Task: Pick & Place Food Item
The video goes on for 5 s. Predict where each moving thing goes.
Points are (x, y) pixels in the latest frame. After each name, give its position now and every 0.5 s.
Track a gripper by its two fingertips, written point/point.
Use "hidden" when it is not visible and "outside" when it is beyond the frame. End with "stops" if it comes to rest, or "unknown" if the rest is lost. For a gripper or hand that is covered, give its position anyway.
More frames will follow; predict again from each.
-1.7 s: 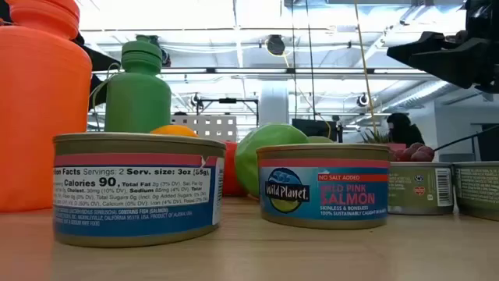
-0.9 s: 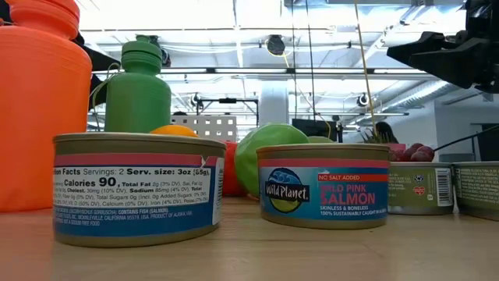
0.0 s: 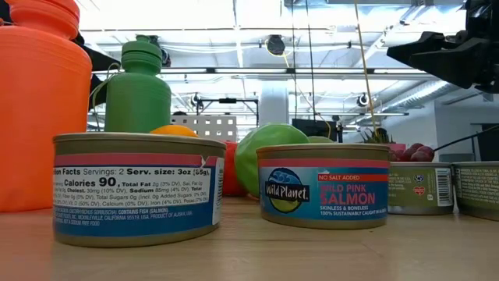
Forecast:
robot's left gripper: (134, 91)/(123, 67) (134, 91)/(123, 67) (134, 91)/(123, 67) (134, 91)/(123, 67) (134, 91)/(123, 67) (135, 87)/(123, 63) (135, 62)/(124, 34) (142, 58)/(129, 24) (161, 45)/(144, 17) (155, 62)/(145, 39) (156, 53)/(144, 22)

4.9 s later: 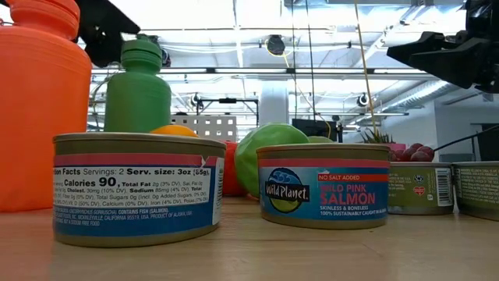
green water bottle: (138, 123) (138, 123) (138, 123) (138, 123) hidden (149, 126) (156, 102) (165, 72) (172, 48) hidden hidden
orange water bottle: (34, 100) (35, 100) (37, 101) (51, 94) (129, 69) (64, 116) (48, 123) (44, 122) stops
robot's left gripper: (154, 59)/(142, 29) (156, 66)/(143, 37) (159, 71)/(148, 44) (151, 85)/(137, 65) (157, 74)/(152, 62) (165, 78)/(163, 62) (167, 78)/(163, 60) (173, 54)/(170, 40) outside (180, 16)/(183, 13) (94, 74)/(88, 50)

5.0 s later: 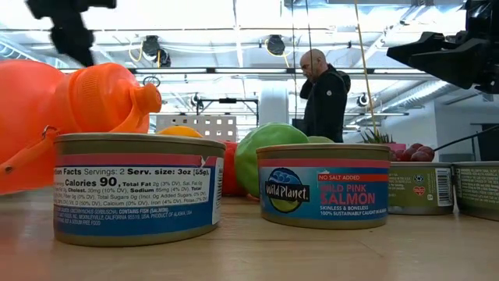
green water bottle: hidden hidden hidden (51, 162) hidden hidden (66, 159) stops
robot's left gripper: (94, 74)/(88, 50) (77, 116)/(66, 107) (60, 161)/(52, 157) (51, 178)/(40, 180) (63, 150)/(60, 148) (52, 142)/(15, 144) outside (16, 124)/(8, 141) (30, 136)/(34, 155) (26, 140)/(24, 154) (55, 154)/(39, 148)

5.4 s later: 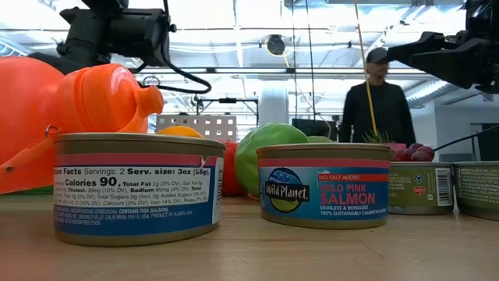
green water bottle: (66, 162) hidden (130, 59) (196, 28) (209, 35) (189, 52) (179, 56) (169, 59) (162, 57) (172, 55) (176, 56)
robot's left gripper: (66, 169)/(50, 164) (94, 154)/(84, 150) (159, 59)/(157, 44) outside (226, 24)/(226, 14) (194, 53)/(192, 48) (195, 76)/(192, 72) (187, 57)/(180, 50) (185, 56)/(179, 49) (192, 49)/(185, 38) (195, 54)/(187, 44)
robot's right gripper: (406, 62)/(386, 55) (406, 62)/(386, 55) (406, 62)/(386, 55) (404, 38)/(389, 33) outside (392, 17)/(377, 43) (299, 12)/(296, 27) (209, 28)/(218, 41) (204, 19)/(209, 40) (204, 19)/(208, 37) (206, 26)/(210, 43)

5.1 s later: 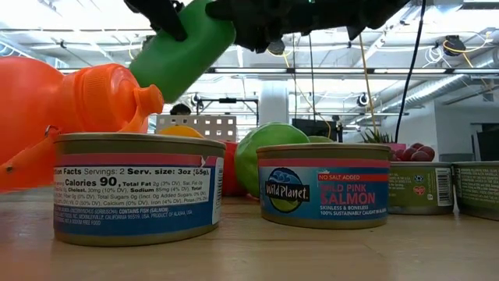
green water bottle: (177, 56) (184, 65) (242, 13) hidden hidden hidden hidden (227, 11) (247, 37) (255, 30) (256, 16)
robot's left gripper: (195, 48)/(188, 37) outside outside outside outside outside outside (188, 15)/(190, 1) (215, 21)/(218, 11) outside outside
robot's right gripper: (206, 20)/(209, 39) (208, 18)/(208, 40) outside outside outside outside outside outside/(285, 5) (238, 40)/(241, 52) (246, 46)/(247, 51) (240, 24)/(243, 31)

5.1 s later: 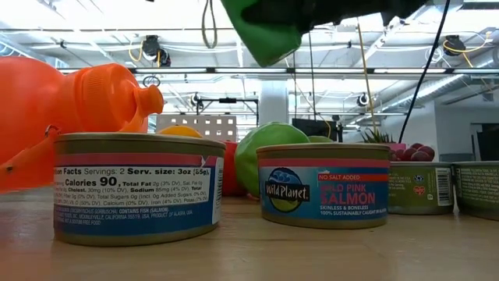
green water bottle: (257, 13) (254, 11) (254, 10) (253, 12) (253, 13) (241, 44) (227, 83) (213, 122) (216, 127) (219, 133) (221, 136)
robot's left gripper: outside outside outside outside outside outside (194, 50)/(205, 45) (211, 102)/(222, 97) (216, 119)/(229, 116) (214, 114)/(232, 110) (179, 80)/(190, 67)
robot's right gripper: (241, 19)/(244, 27) (236, 21)/(240, 29) (236, 18)/(239, 27) (235, 11)/(238, 20) (236, 16)/(239, 26) (261, 11)/(267, 25) (261, 9)/(268, 24) (261, 13)/(269, 26) (261, 14)/(269, 27) (262, 18)/(269, 31) (264, 26)/(271, 38)

